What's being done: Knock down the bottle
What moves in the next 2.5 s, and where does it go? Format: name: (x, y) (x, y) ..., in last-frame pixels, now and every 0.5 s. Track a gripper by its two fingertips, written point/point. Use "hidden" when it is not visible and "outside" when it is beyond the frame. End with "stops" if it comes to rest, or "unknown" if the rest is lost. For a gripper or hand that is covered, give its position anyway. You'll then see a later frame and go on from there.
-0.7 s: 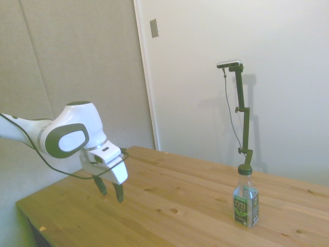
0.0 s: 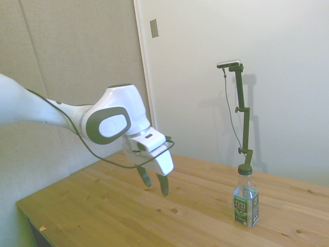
clear Pure Leaf bottle: (246, 200) (246, 200) (246, 200) (247, 199) (249, 196) (251, 193)
gripper: (165, 192)/(149, 184) (215, 190)/(195, 182) (232, 194)/(209, 187) (246, 188)/(228, 184) (245, 183)/(240, 183) (245, 168)/(245, 168)

